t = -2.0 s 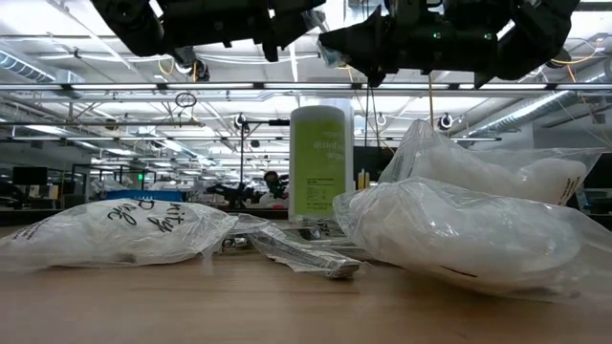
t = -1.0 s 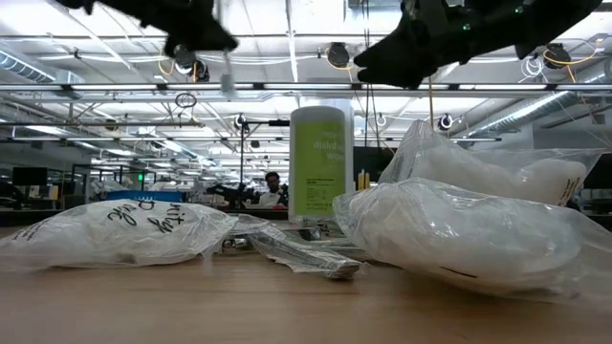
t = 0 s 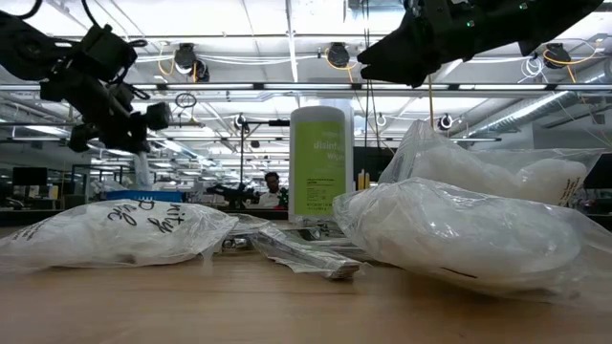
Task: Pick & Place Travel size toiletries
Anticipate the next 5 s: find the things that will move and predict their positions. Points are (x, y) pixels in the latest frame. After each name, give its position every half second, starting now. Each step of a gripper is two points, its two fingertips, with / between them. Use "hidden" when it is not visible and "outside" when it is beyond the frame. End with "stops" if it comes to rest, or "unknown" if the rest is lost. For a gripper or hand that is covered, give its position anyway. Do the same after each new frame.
clear toiletry packet: (331, 226) (331, 226) (331, 226) (331, 226) (331, 226) (331, 226) (330, 207) hidden hidden hidden hidden
robot's left gripper: (146, 152)/(150, 151) (135, 162)/(151, 158) (135, 151)/(163, 142) (204, 82)/(206, 56) (217, 72)/(217, 51) (222, 87)/(224, 69) (226, 100)/(229, 82) stops
robot's right gripper: (356, 59)/(358, 72) (356, 59)/(358, 73) (356, 60)/(359, 74) (347, 150)/(348, 151) (338, 213)/(334, 207) (339, 235)/(336, 231) (337, 228)/(337, 228) (352, 143)/(352, 143) (436, 142)/(438, 141) (490, 179)/(494, 178) (475, 179)/(486, 174)

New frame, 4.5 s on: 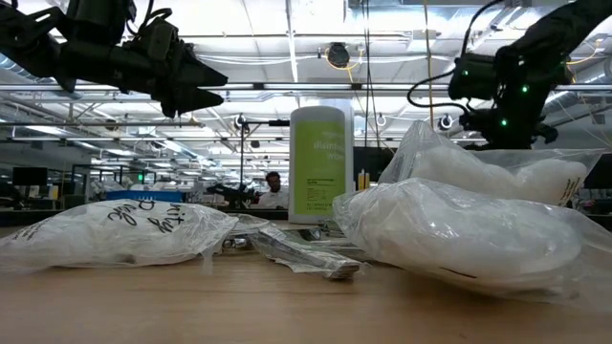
wrapped toothbrush: (344, 232) (344, 232) (344, 232) (344, 232) (344, 232) (344, 232) (344, 232) (343, 218) (339, 178) (344, 136) (385, 97)
robot's right gripper: (490, 179)/(494, 178) (475, 179)/(486, 174) (410, 154)/(417, 157) (386, 130)/(384, 140) (335, 204)/(343, 203) (347, 244)/(357, 238) (361, 245)/(362, 243) (350, 243)/(351, 241) (337, 175)/(338, 175) (324, 139)/(324, 141) (389, 78)/(383, 84)

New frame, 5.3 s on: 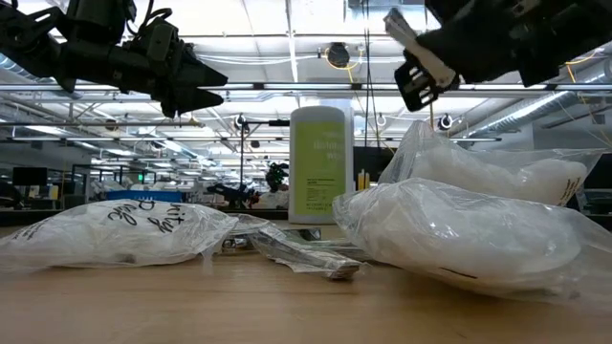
wrapped toothbrush: (422, 50) (399, 123) hidden hidden hidden hidden hidden hidden hidden hidden hidden
robot's right gripper: (410, 42)/(403, 48) (374, 121)/(373, 124) (389, 159)/(390, 161) (440, 166)/(443, 166) (472, 172)/(475, 172) (475, 183)/(478, 182) (469, 182)/(476, 181) (448, 173)/(456, 172) (383, 93)/(381, 103) (397, 140)/(376, 150) (396, 201)/(366, 197)

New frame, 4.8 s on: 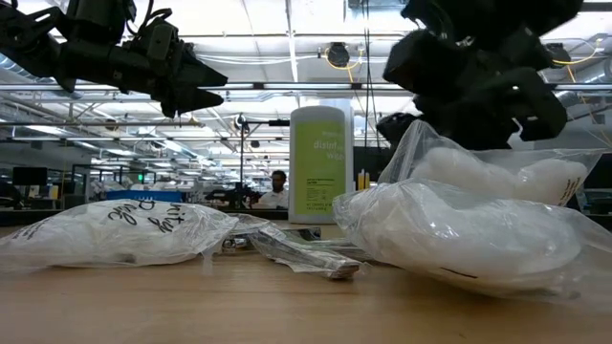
robot's right gripper: (406, 190)/(378, 189) (385, 240)/(356, 230) (352, 232)/(346, 226) (344, 177)/(343, 181) (379, 203)/(375, 203) (392, 245)/(389, 239) (385, 243)/(385, 241) (386, 244)/(385, 243) (383, 242)/(381, 241) (378, 232)/(376, 231) (374, 162)/(372, 164)

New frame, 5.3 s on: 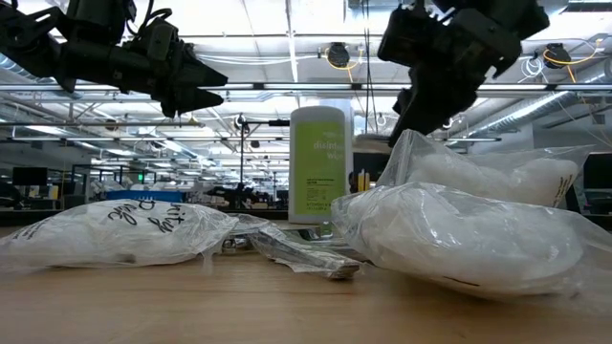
wrapped beige comb: (396, 145) (416, 136) (416, 130) (410, 137) (407, 149) hidden hidden hidden hidden hidden hidden
robot's right gripper: (388, 145)/(385, 148) (409, 139)/(406, 143) (409, 129)/(408, 133) (397, 137)/(397, 140) (392, 145)/(394, 147) (394, 152)/(396, 153) (410, 161)/(413, 162) (457, 161)/(462, 161) (475, 169)/(479, 168) (474, 170)/(480, 169) (468, 170)/(484, 169)

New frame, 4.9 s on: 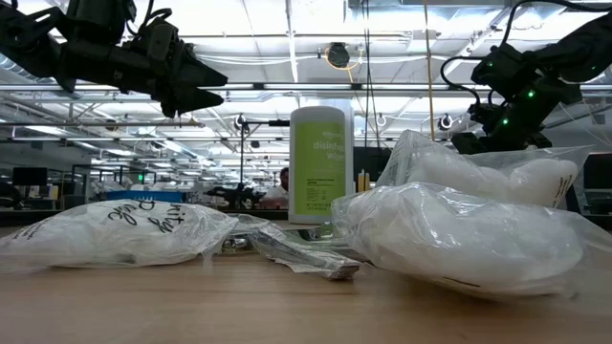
cotton ball vanity pack: (483, 178) (483, 178) (483, 178) (483, 178) (507, 195) (535, 223) stops
cotton ball vanity pack: (471, 242) (471, 242) (471, 242) (471, 242) (471, 247) (469, 254) stops
robot's right gripper: (469, 170)/(484, 169) (414, 120)/(420, 130) (409, 38)/(395, 68) (367, 111)/(357, 133) (373, 212)/(358, 215) (401, 229)/(392, 214) (408, 211)/(396, 213) (412, 236)/(403, 235) (423, 256)/(413, 249) (404, 252)/(394, 247) (404, 253)/(396, 250)

